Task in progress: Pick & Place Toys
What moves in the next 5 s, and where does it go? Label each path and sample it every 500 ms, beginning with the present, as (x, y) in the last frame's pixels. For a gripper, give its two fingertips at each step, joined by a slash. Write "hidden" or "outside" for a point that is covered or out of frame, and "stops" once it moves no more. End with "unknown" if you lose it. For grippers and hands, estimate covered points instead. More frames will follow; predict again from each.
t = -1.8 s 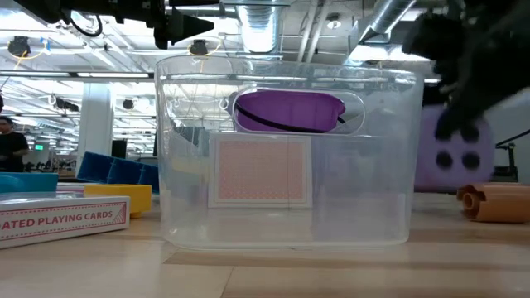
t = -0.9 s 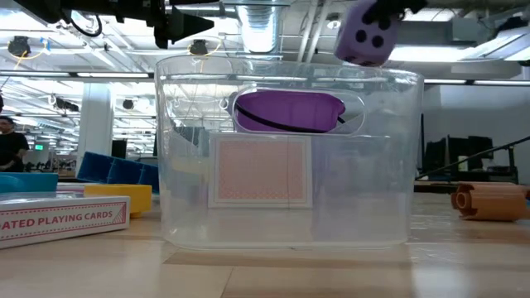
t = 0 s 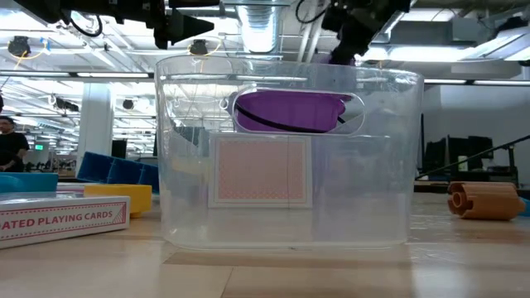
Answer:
purple foam die: (334, 79) (338, 114) (335, 149) (333, 167) stops
robot's right gripper: (329, 67)/(323, 79) (329, 90)/(324, 104) (334, 123)/(329, 133) (337, 139)/(332, 147) (337, 138)/(333, 148) (332, 116)/(328, 128) (361, 69)/(357, 92) (404, 5)/(396, 43) outside outside/(448, 5) outside

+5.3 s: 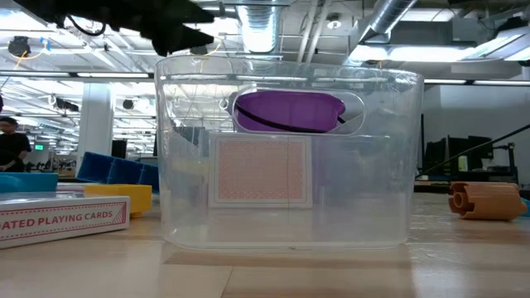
dark blue building block: (123, 172) (123, 172) (123, 172) (123, 172) (123, 172) (123, 172) (127, 171) (134, 168) (135, 167) (137, 175) (144, 180)
robot's left gripper: (213, 38)/(213, 18) (198, 59)/(195, 46) (176, 116)/(167, 105) (165, 161)/(155, 159) (150, 171)/(140, 170) (147, 174)/(135, 172) (142, 176)/(134, 177) (143, 170)/(140, 169) (144, 146)/(144, 146) (150, 145)/(150, 145) (155, 142)/(155, 141)

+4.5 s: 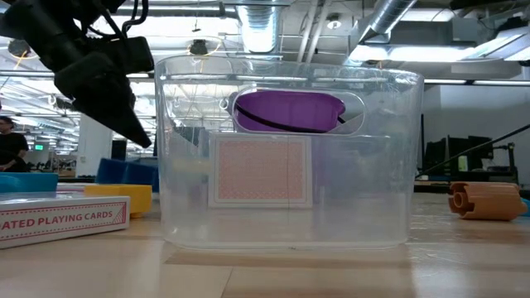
dark blue building block: (137, 175) (144, 180) (151, 185) (158, 187) (164, 187) (167, 186) (175, 136) (210, 84) (251, 116) hidden hidden
robot's left gripper: (150, 145)/(150, 145) (155, 142)/(155, 141) (156, 160)/(152, 161) (145, 191)/(134, 193) (144, 191)/(135, 190) (144, 189)/(137, 189) (146, 145)/(142, 142) (188, 92)/(193, 94) (229, 118)/(230, 120) (232, 146)/(229, 146) (234, 162)/(232, 163)

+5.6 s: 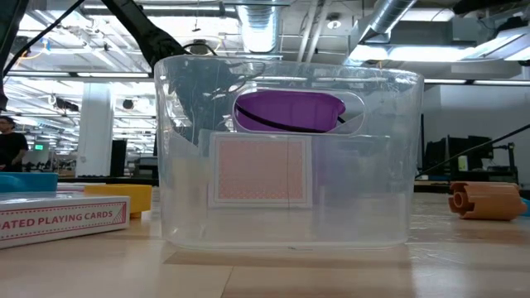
robot's left gripper: (236, 162)/(233, 163) (236, 159)/(233, 160) (230, 94)/(229, 91) (210, 53)/(205, 44) (207, 47)/(198, 37) (160, 74)/(146, 51) (80, 68)/(59, 27) outside outside outside outside
robot's right gripper: outside/(455, 10) outside/(456, 11) outside/(458, 14) outside/(458, 15) outside/(459, 15) outside/(459, 16) outside/(456, 18) (434, 24)/(440, 32) (428, 31)/(437, 36) stops

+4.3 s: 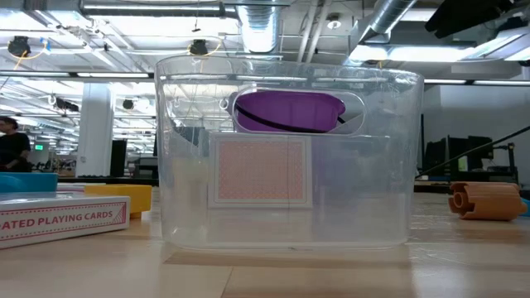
yellow building block: (118, 199) (118, 199) (118, 199) (118, 199) (118, 199) (118, 199) (118, 199) (120, 199) (125, 199) (131, 199) (134, 199)

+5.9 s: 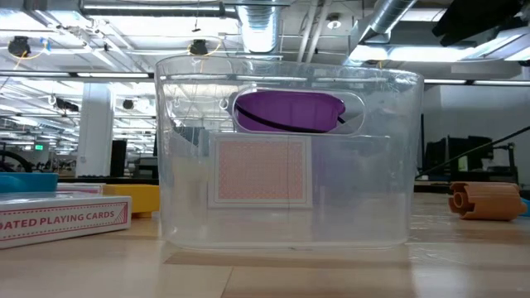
small green toy: hidden hidden hidden hidden hidden (85, 44) (188, 74) hidden hidden hidden hidden
robot's left gripper: outside outside outside outside outside (62, 78)/(70, 65) (204, 75)/(209, 67) (234, 82)/(238, 79) (246, 120)/(247, 120) (214, 143)/(213, 141) (199, 142)/(197, 141)
robot's right gripper: (434, 34)/(441, 44) (436, 35)/(441, 45) (436, 35)/(441, 45) (436, 35)/(441, 45) (437, 35)/(441, 45) (436, 36)/(441, 45) (440, 54)/(444, 59) (426, 41)/(436, 57) (404, 30)/(420, 55) (402, 34)/(418, 56) (410, 32)/(423, 54)

